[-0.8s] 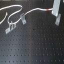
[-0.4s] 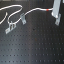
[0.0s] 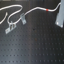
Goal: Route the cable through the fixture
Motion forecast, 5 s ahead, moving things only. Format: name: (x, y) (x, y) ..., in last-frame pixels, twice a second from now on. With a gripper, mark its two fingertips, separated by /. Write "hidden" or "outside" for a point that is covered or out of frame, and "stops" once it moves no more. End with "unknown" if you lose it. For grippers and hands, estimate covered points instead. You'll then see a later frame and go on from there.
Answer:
white cable with red band: (25, 14) (25, 14) (25, 13) (25, 13) (25, 13) (25, 13) (25, 13) (25, 13) (25, 13) stops
robot gripper: outside outside (60, 14)/(60, 13) (60, 13)/(61, 12) (60, 13)/(61, 12) (60, 13)/(60, 12) (59, 12)/(59, 12) (57, 13)/(58, 12) (55, 13)/(56, 13) (53, 13)/(54, 13) (52, 14)/(53, 13)

